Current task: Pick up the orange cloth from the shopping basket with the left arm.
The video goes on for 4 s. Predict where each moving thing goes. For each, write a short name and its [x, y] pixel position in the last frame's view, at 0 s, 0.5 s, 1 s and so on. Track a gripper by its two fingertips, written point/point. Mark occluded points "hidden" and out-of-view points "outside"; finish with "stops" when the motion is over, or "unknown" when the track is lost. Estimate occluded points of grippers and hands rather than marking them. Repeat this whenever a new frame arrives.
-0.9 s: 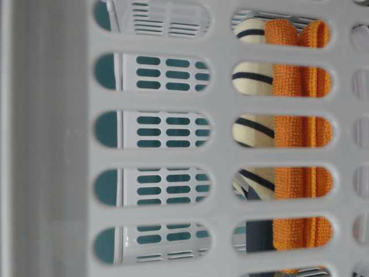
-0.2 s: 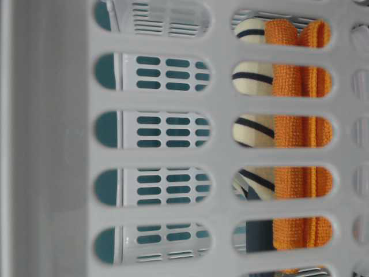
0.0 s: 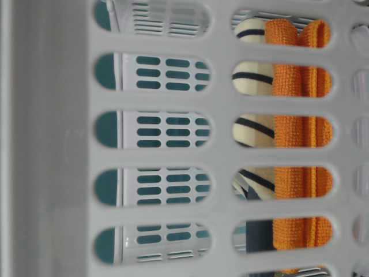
orange cloth: [302, 143] [302, 143] [302, 143] [300, 145] [261, 148] [227, 149] hidden hidden hidden
robot gripper: outside [150, 117]/[149, 126] [242, 119]/[241, 128] [320, 137]/[319, 156] [293, 150]/[293, 169] [255, 153]/[257, 166] outside outside outside

